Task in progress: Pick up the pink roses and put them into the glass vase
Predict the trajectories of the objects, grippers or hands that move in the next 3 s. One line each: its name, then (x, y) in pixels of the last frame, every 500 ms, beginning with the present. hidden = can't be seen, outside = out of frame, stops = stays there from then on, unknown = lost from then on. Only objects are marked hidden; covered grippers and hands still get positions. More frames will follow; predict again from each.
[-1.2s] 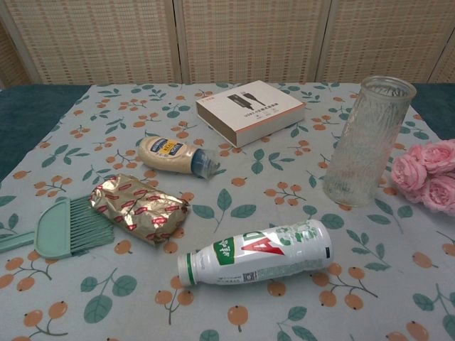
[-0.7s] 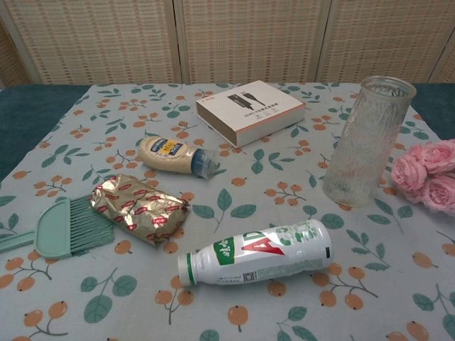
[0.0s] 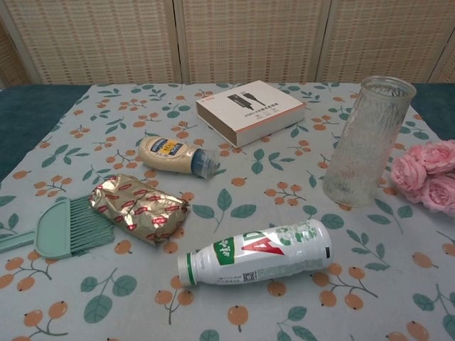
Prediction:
pink rose bouquet: (432, 176) (439, 190) (452, 109) hidden (439, 26) (435, 33) (394, 42)

